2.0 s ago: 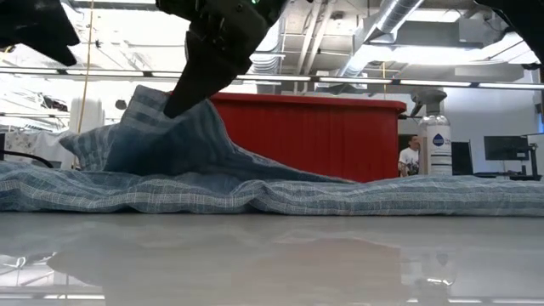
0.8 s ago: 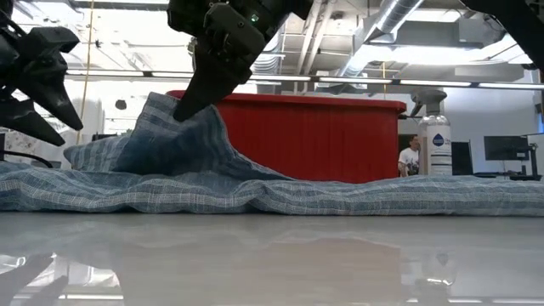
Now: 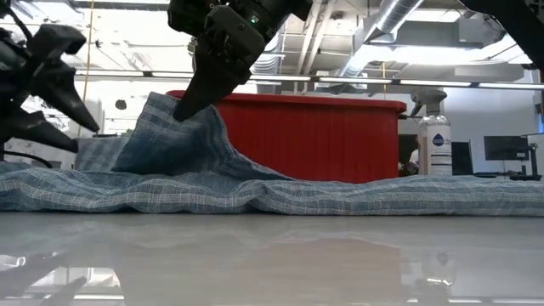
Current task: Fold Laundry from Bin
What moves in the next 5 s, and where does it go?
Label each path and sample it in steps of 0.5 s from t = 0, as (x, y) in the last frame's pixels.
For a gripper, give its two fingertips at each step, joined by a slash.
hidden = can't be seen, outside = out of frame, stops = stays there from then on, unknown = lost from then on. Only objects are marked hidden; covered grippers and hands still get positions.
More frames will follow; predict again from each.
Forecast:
blue plaid garment: (260, 179) (261, 181) (262, 180) (262, 179) (263, 176) (263, 177) (264, 175) (266, 181) (267, 187) stops
robot's left gripper: (82, 145)/(96, 128) (81, 85)/(95, 59) (63, 99)/(80, 76) (53, 84)/(70, 57) (32, 104)/(49, 70) (101, 152)/(119, 127) (116, 169)/(134, 152) (84, 174)/(104, 155) (56, 125)/(73, 99) (77, 133)/(97, 118) (104, 143)/(123, 128)
robot's right gripper: (174, 117)/(174, 117) (182, 123)/(182, 123) (177, 71)/(177, 71) (182, 107)/(182, 107) (174, 97)/(174, 97) (180, 102)/(180, 102) (173, 93)/(173, 93) (203, 110)/(203, 110) (215, 144)/(213, 146) (216, 95)/(203, 114) (220, 46)/(212, 66)

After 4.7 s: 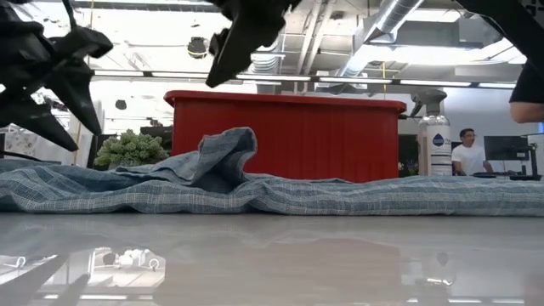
blue plaid garment: (268, 189) (268, 189) (268, 189) (268, 189) (267, 188) (264, 186) (259, 182) (256, 181) (258, 183) stops
robot's left gripper: (80, 147)/(100, 133) (99, 155)/(118, 143) (100, 175)/(120, 164) (95, 177)/(112, 169) (108, 170)/(108, 170) (111, 134)/(111, 134) (74, 110)/(74, 110) (61, 111)/(61, 111) (66, 110)/(66, 110) (69, 110)/(69, 110) (70, 112)/(70, 112)
robot's right gripper: (218, 68)/(208, 86) (223, 50)/(217, 70) (224, 50)/(218, 71) (224, 48)/(218, 69) (228, 46)/(224, 61) (266, 35)/(259, 49) (270, 39)/(262, 53) (243, 135)/(243, 135) (215, 156)/(215, 156) (237, 165)/(237, 165) (243, 166)/(243, 166)

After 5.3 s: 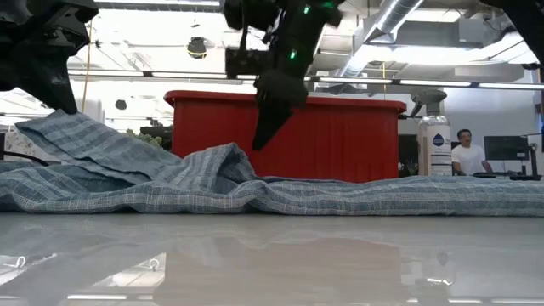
robot's left gripper: (74, 112)/(74, 112) (52, 145)/(57, 143) (53, 144)/(58, 142) (59, 143)/(64, 141) (63, 145)/(67, 143) (61, 148)/(66, 147) (30, 147)/(34, 147) (124, 101)/(127, 97) (101, 172)/(105, 169) (86, 195)/(90, 192) (89, 193)/(94, 190)
robot's right gripper: (252, 151)/(252, 151) (241, 136)/(241, 136) (251, 186)/(251, 186) (260, 180)/(260, 180) (213, 96)/(213, 96) (202, 167)/(202, 167) (206, 178)/(206, 178) (207, 178)/(207, 178) (212, 180)/(212, 180) (235, 174)/(235, 174) (253, 149)/(252, 150)

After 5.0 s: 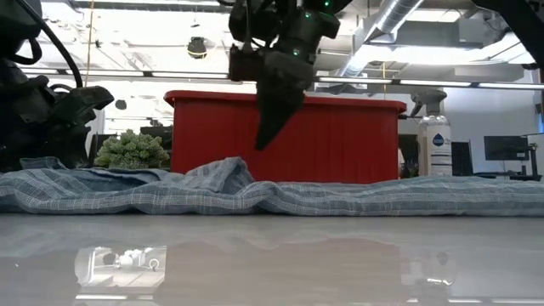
robot's left gripper: (89, 193)/(94, 190) (87, 194)/(91, 191) (79, 164)/(84, 160) (83, 120)/(84, 119) (58, 198)/(58, 198) (71, 194)/(72, 193) (74, 153)/(74, 153) (115, 84)/(115, 84) (119, 129)/(119, 129) (77, 203)/(77, 203) (57, 182)/(57, 182)
robot's right gripper: (253, 149)/(252, 150) (212, 153)/(213, 154) (212, 188)/(213, 189) (211, 186)/(212, 186) (222, 186)/(222, 186) (219, 106)/(219, 109) (311, 48)/(308, 53) (408, 29)/(406, 31) (395, 72)/(395, 72) (389, 90)/(389, 90) (442, 144)/(444, 144)

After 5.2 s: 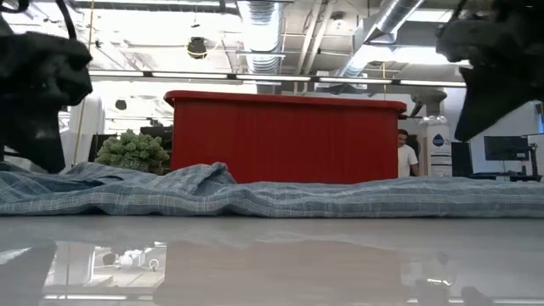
robot's left gripper: (59, 165)/(59, 165) (128, 70)/(128, 70) (211, 37)/(211, 37) (293, 99)/(293, 99) (316, 202)/(316, 202) (331, 163)/(331, 163) (379, 16)/(381, 11) (352, 32)/outside (337, 34)/(336, 2) stops
robot's right gripper: (457, 147)/(457, 147) (481, 207)/(481, 207) (477, 220)/(477, 220) (462, 220)/(462, 220) (484, 206)/(484, 206) (481, 144)/(483, 146) outside (526, 184)/outside outside outside outside

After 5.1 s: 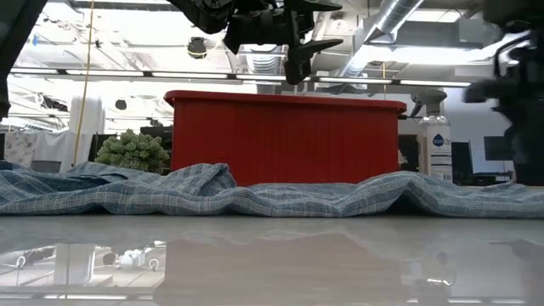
blue plaid garment: (257, 196) (257, 196) (256, 194) (256, 193) (256, 194) (257, 196) (257, 196) (258, 196) (254, 195) (245, 193) (236, 194)
robot's left gripper: (339, 36)/(338, 6) (330, 54)/(330, 22) (330, 55)/(331, 23) (299, 94)/(301, 66) (298, 95)/(301, 67) (299, 98)/(302, 71) (335, 60)/(335, 31) (355, 147)/(354, 126) (318, 219)/(319, 211) (249, 231)/(243, 214) (225, 227)/(221, 206)
robot's right gripper: (532, 171)/outside outside outside (517, 233)/outside (437, 211)/(481, 212) (489, 188)/(539, 183) outside outside outside (482, 151)/(534, 154) (458, 191)/(508, 204)

